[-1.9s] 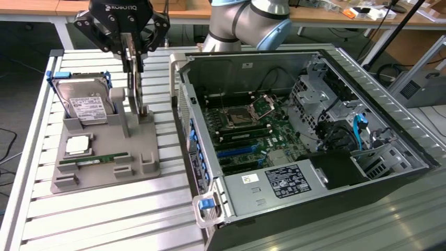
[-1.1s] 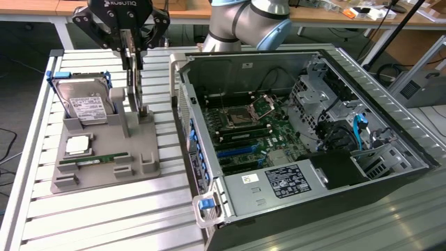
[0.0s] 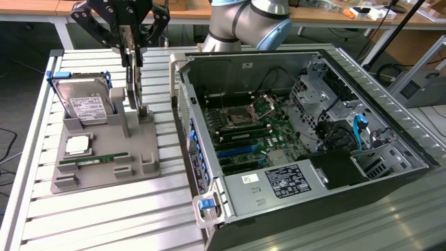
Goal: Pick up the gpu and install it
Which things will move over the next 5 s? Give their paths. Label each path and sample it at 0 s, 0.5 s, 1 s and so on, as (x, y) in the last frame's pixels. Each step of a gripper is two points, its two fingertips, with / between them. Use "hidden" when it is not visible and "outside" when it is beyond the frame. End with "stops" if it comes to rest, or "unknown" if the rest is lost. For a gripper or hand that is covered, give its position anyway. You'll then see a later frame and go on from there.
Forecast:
black graphics card: (132, 72) (132, 71) (132, 69) (132, 67) (131, 66) (131, 64) (131, 62) (131, 61) (130, 60) stops
gripper: (138, 62)/(127, 62) (138, 61)/(127, 61) (138, 59)/(127, 60) (137, 58)/(127, 58) (137, 56)/(126, 57) (137, 55)/(126, 55) (137, 53)/(126, 54) (137, 52)/(125, 53) (136, 51)/(125, 51) stops

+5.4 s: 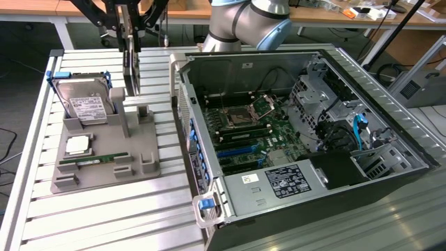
black graphics card: (130, 56) (130, 54) (130, 53) (130, 53) (130, 53) (131, 54) (132, 54) (134, 58) (135, 61) (137, 63) (139, 64)
gripper: (136, 47)/(124, 48) (136, 46)/(124, 46) (135, 44)/(124, 45) (136, 44)/(124, 45) (136, 45)/(125, 45) (137, 46)/(126, 46) (138, 46)/(127, 46) (139, 49)/(128, 49) (140, 52)/(129, 53) (142, 54)/(131, 55) (145, 55)/(133, 55)

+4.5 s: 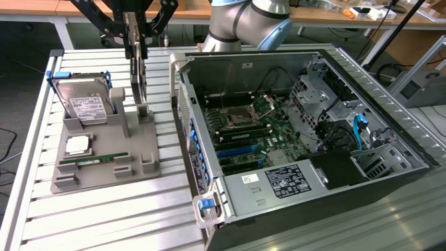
black graphics card: (137, 63) (139, 64) (141, 64) (142, 64) (143, 64) (143, 64) (144, 64) stops
gripper: (142, 54)/(131, 55) (145, 55)/(133, 55) (146, 55)/(135, 55) (147, 55)/(136, 55) (148, 55)/(137, 55) (149, 55)/(137, 56) (149, 56)/(138, 56) stops

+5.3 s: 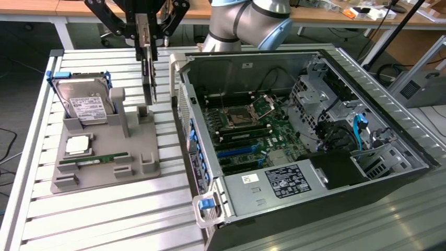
black graphics card: (147, 65) (148, 65) (149, 65) (154, 65) (157, 65) (159, 65) (161, 65) (163, 65) (164, 66) stops
gripper: (153, 56)/(141, 57) (153, 56)/(142, 57) (154, 56)/(143, 57) (156, 56)/(144, 57) (163, 57)/(152, 57) (165, 57)/(154, 58) (166, 57)/(155, 58) (167, 58)/(156, 58) stops

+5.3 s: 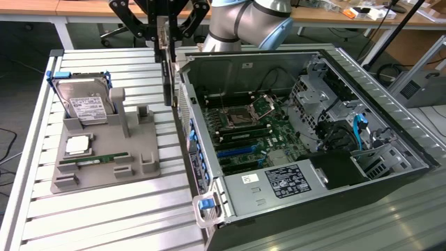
black graphics card: (167, 66) (168, 66) (168, 66) (169, 66) (171, 66) (174, 66) (175, 67) (176, 67) (177, 67) stops
gripper: (170, 58)/(159, 58) (171, 58)/(160, 58) (172, 58)/(161, 59) (173, 58)/(162, 59) (174, 59)/(163, 59) (176, 59)/(166, 59) (178, 59)/(167, 59) (179, 59)/(169, 59) stops

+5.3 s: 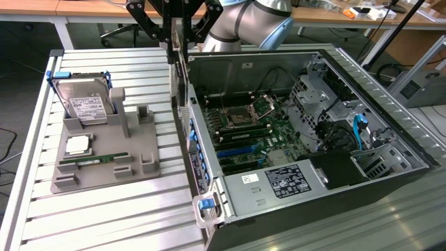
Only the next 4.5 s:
black graphics card: (180, 67) (182, 67) (183, 67) (183, 67) (184, 67) (185, 67) (186, 67) (187, 68) stops
gripper: (183, 59)/(172, 60) (184, 59)/(173, 60) (185, 59)/(174, 60) (186, 60)/(175, 60) (187, 60)/(176, 60) (188, 60)/(177, 60) (188, 60)/(178, 60) stops

